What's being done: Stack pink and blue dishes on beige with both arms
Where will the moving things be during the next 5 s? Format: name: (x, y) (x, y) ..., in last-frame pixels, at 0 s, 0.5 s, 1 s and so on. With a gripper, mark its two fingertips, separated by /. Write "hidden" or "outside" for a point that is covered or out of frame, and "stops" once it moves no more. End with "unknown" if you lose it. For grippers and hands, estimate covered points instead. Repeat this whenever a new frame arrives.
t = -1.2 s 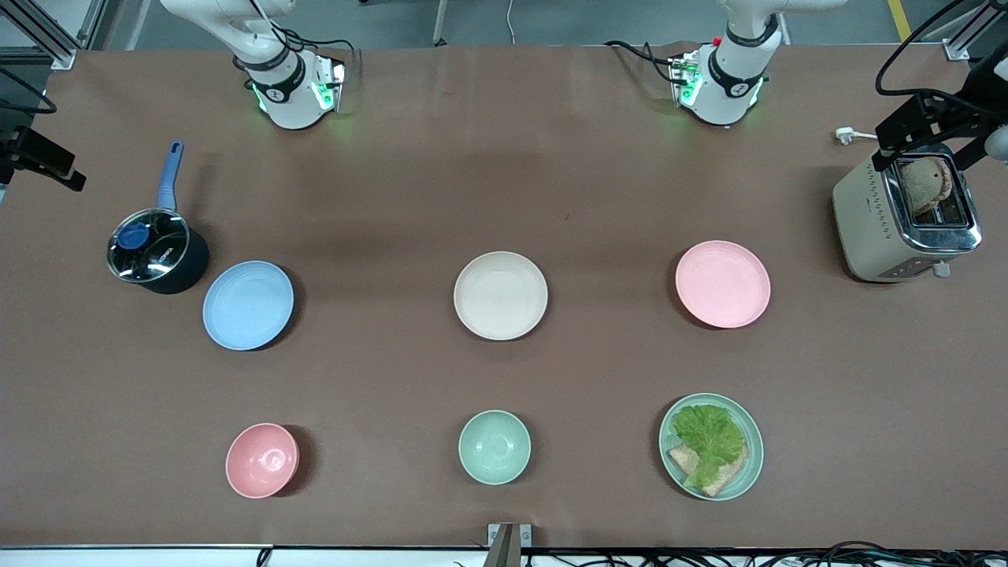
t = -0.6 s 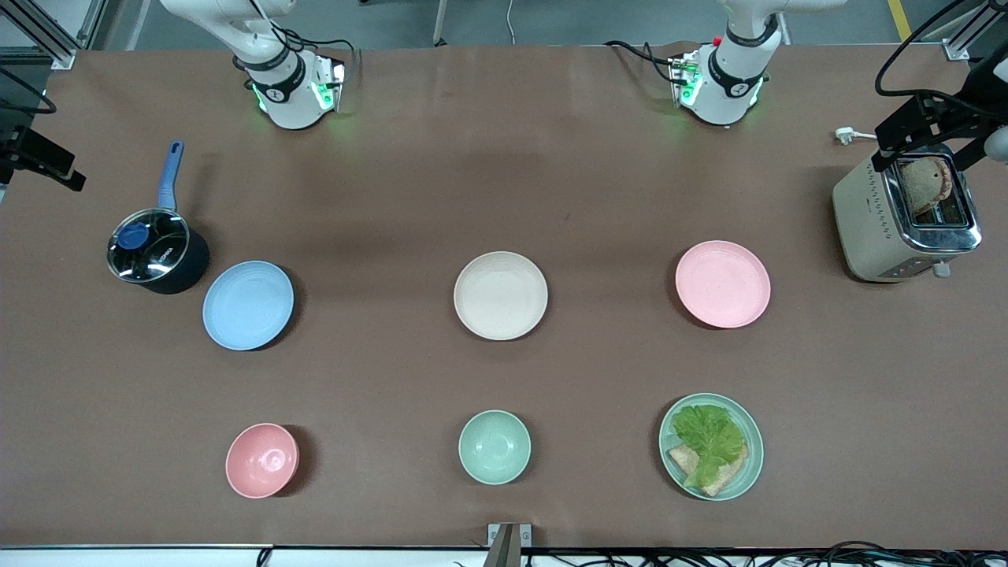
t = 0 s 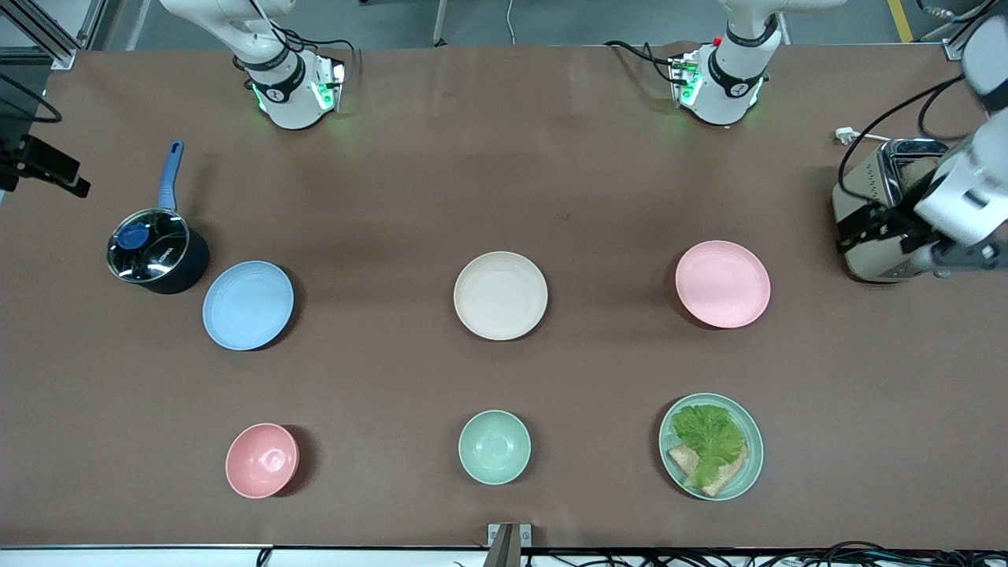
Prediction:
pink plate: (723, 283) (723, 283) (723, 283) (722, 283) (714, 288) (662, 291) (554, 276) (508, 279) (505, 285) (502, 292) (501, 294)
blue plate: (247, 306) (247, 306) (247, 306) (247, 306) (249, 306) (244, 308) (236, 316) (283, 320) (359, 307) (434, 294) (471, 288)
robot's left gripper: (841, 247)/(900, 247) (788, 287)/(835, 296) (759, 300)/(792, 308) (756, 291)/(773, 295) (761, 294)/(763, 295) (713, 299)/(715, 300) (591, 276)/(593, 277) (546, 271)/(547, 271) (536, 283)/(542, 283) (549, 303)/(579, 303) (650, 284)/(704, 288)
robot's right gripper: (15, 185)/(81, 190) (74, 273)/(122, 279) (140, 311)/(177, 309) (180, 314)/(207, 309) (206, 304)/(221, 302) (211, 308)/(212, 308) (178, 311)/(180, 311) (236, 311)/(237, 312) (307, 304)/(309, 305) (386, 284)/(388, 285) (449, 270)/(451, 270)

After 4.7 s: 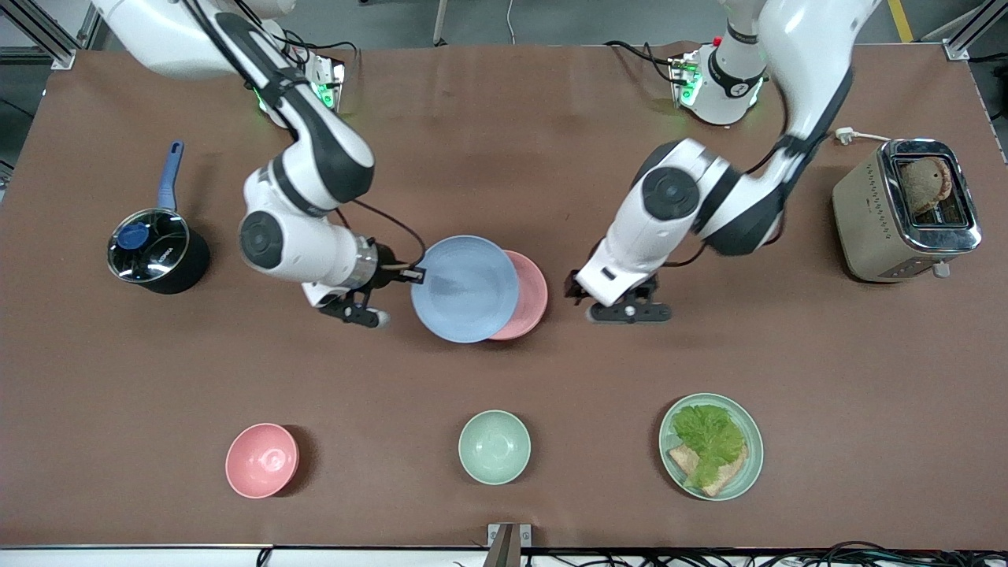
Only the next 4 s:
blue plate: (465, 288) (476, 288) (487, 288) (498, 288) stops
robot's left gripper: (580, 300)/(625, 301) (714, 258)/(771, 266) (860, 176)/(930, 185) (896, 165)/(973, 172) (892, 166)/(967, 169) (893, 157)/(967, 157) stops
robot's right gripper: (421, 276)/(422, 276) (458, 269)/(459, 269) (456, 271)/(458, 271) (454, 270)/(462, 271) (364, 266)/(405, 271) (129, 243)/(184, 255) (29, 197)/(91, 209) (23, 190)/(87, 201) (21, 190)/(86, 200)

